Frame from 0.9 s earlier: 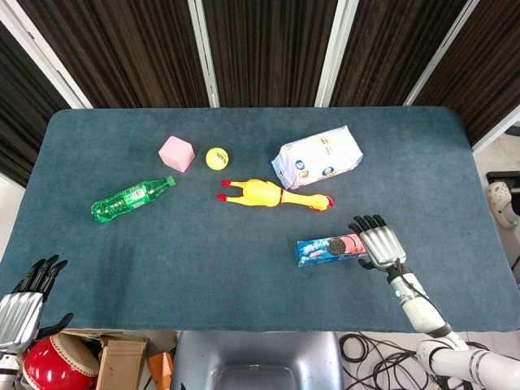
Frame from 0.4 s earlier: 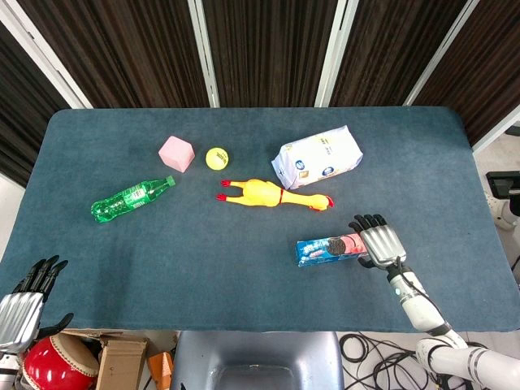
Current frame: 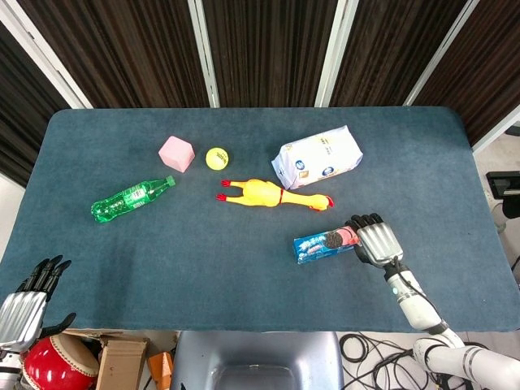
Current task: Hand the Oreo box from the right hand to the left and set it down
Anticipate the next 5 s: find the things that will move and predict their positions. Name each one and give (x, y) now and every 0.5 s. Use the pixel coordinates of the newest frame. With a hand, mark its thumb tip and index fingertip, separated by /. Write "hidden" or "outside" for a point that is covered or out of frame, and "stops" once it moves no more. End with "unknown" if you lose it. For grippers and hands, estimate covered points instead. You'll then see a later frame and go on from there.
blue and pink Oreo box: (331, 242) (335, 236) (311, 234) (258, 246) (233, 248) (235, 245) (234, 245) (233, 245) (233, 244) (234, 241) (174, 217)
left robot hand: (75, 314)/(70, 262) (76, 314)/(72, 261) (84, 315)/(82, 261) (123, 304)/(124, 249) (168, 294)/(169, 239) (207, 288)/(203, 232) (217, 275)/(207, 224) (212, 268)/(204, 231) (208, 264)/(202, 236) (202, 262)/(197, 235) (138, 241)/(132, 214)
right robot hand: (356, 247)/(346, 223) (358, 245)/(351, 221) (339, 241)/(329, 216) (288, 249)/(276, 225) (264, 251)/(251, 227) (264, 248)/(251, 224) (261, 251)/(248, 228) (261, 251)/(248, 228) (262, 249)/(249, 227) (266, 245)/(253, 223) (305, 233)/(285, 204)

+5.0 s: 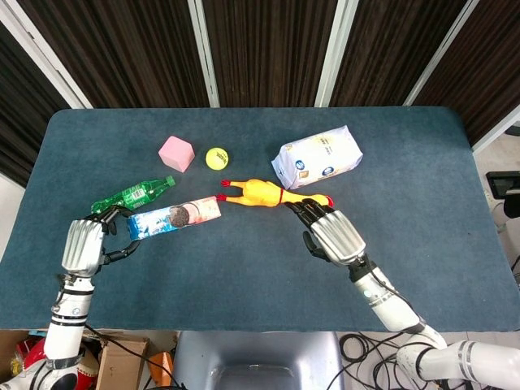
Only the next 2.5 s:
blue and pink Oreo box: (174, 217) (140, 253) (155, 276) stops
left robot hand: (138, 241)/(132, 214) (103, 271)/(100, 243) (117, 292)/(115, 266) (119, 291)/(124, 261) (112, 289)/(116, 250) (88, 298)/(90, 253)
right robot hand: (305, 233)/(285, 204) (340, 250)/(320, 219) (378, 281)/(365, 239) (384, 289)/(373, 248) (393, 294)/(385, 253) (420, 311)/(421, 263)

